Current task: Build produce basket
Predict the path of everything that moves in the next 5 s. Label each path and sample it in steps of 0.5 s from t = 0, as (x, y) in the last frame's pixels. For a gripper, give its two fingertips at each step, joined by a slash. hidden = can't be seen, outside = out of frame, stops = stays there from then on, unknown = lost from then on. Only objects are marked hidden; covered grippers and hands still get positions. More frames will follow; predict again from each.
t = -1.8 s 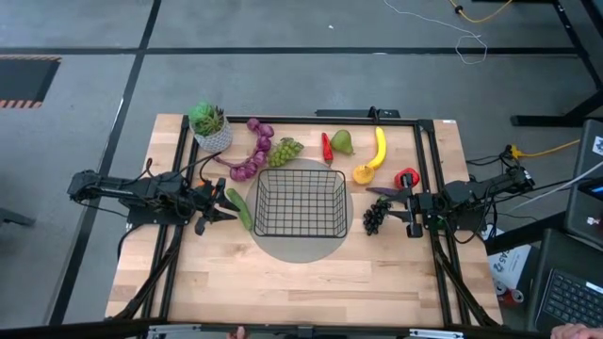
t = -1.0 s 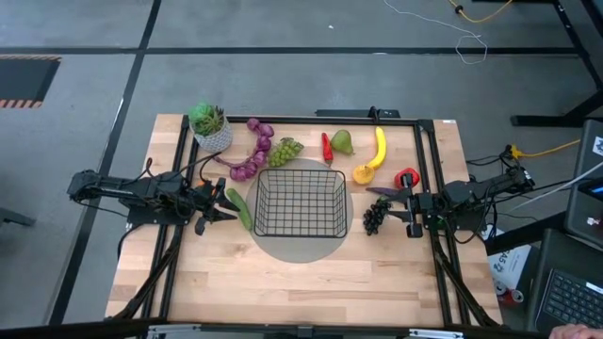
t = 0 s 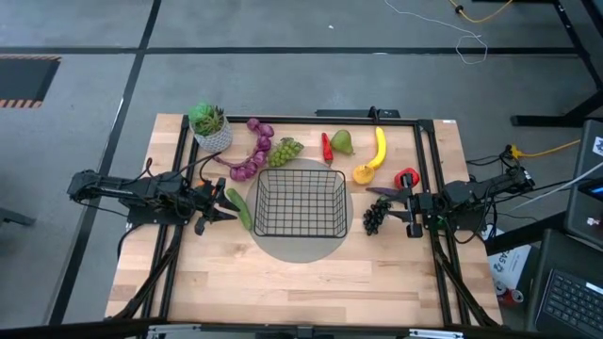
robot's left gripper: (239, 211)/(237, 218) (240, 203)/(237, 209) (236, 201)/(233, 207) (236, 200)/(233, 206) (236, 200)/(233, 206) (236, 199)/(233, 206) (238, 191)/(235, 198) stops
robot's right gripper: (382, 212)/(380, 202) (382, 212)/(380, 202) (380, 203)/(381, 194) (384, 217)/(382, 208) (389, 225)/(385, 216) (382, 190)/(382, 183) (382, 176)/(384, 169) (384, 160)/(389, 155) (371, 154)/(377, 150) (364, 165)/(369, 161) (363, 167)/(369, 163)

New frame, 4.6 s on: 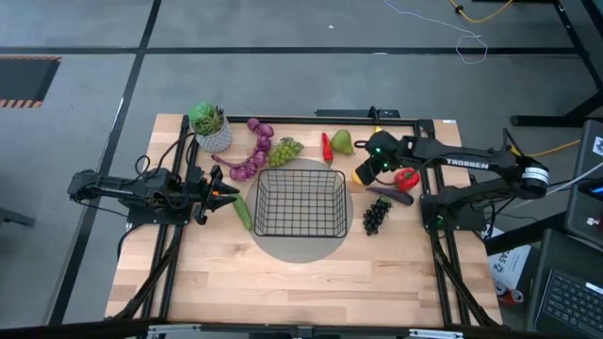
yellow pear: (363, 174) (363, 174) (363, 174) (363, 173) (354, 165) (338, 158) (317, 176) (308, 194) (300, 203) (290, 212) (285, 223)
robot's right gripper: (364, 166)/(369, 162) (364, 168)/(369, 164) (365, 167)/(368, 164) (366, 165)/(367, 165) (361, 158)/(361, 158) (342, 150)/(342, 150) (324, 173)/(324, 173) (303, 183)/(303, 182) (301, 186)/(301, 184) stops

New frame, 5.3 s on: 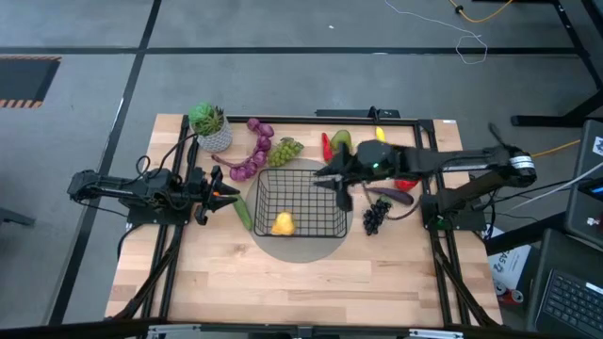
red bell pepper: (406, 179) (406, 179) (406, 179) hidden hidden (406, 179) (406, 179) (406, 179) (406, 179) (406, 179) (383, 177)
robot's right gripper: (315, 183)/(316, 175) (366, 154)/(370, 148) (399, 160)/(406, 156) (410, 169)/(417, 165) (407, 182)/(414, 178) (405, 178)/(411, 175) (404, 177)/(410, 173) (403, 175)/(409, 172) (404, 173)/(406, 171) (405, 173)/(405, 173) (388, 158)/(388, 158)

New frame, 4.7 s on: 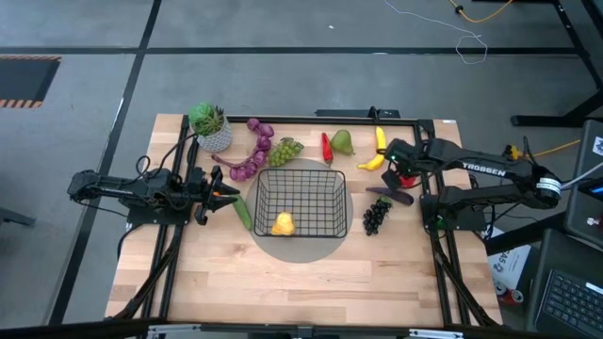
red bell pepper: (404, 176) (369, 178) (338, 179) (319, 184) (286, 198) stops
robot's right gripper: (401, 169)/(401, 168) (377, 152)/(377, 151) (338, 176)/(338, 175) (330, 176)/(330, 173) (331, 178)/(331, 174) (334, 169)/(334, 165) (370, 126)/(373, 123) (384, 112)/(387, 110) (373, 124)/(375, 122) (380, 117)/(382, 115) (370, 135)/(372, 133)

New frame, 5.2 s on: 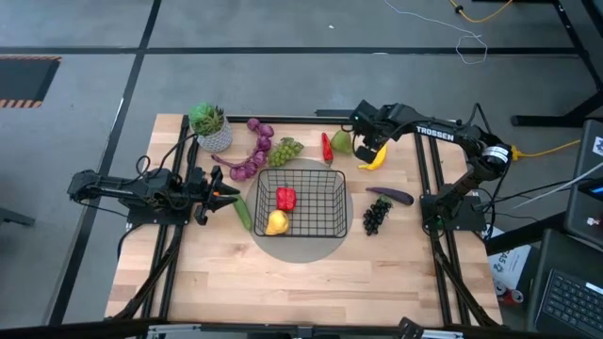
green pear: (342, 142) (342, 142) (342, 142) (342, 142) (342, 142) (342, 142) (342, 141) (342, 137) (342, 133) (340, 129) (333, 127)
robot's right gripper: (370, 142)/(372, 139) (360, 148)/(362, 143) (358, 155)/(361, 146) (359, 160)/(362, 152) (355, 157)/(359, 150) (352, 156)/(357, 149) (352, 156)/(357, 149) (349, 153)/(354, 147) (352, 151)/(352, 151) (352, 141)/(352, 141) (337, 150)/(337, 150)

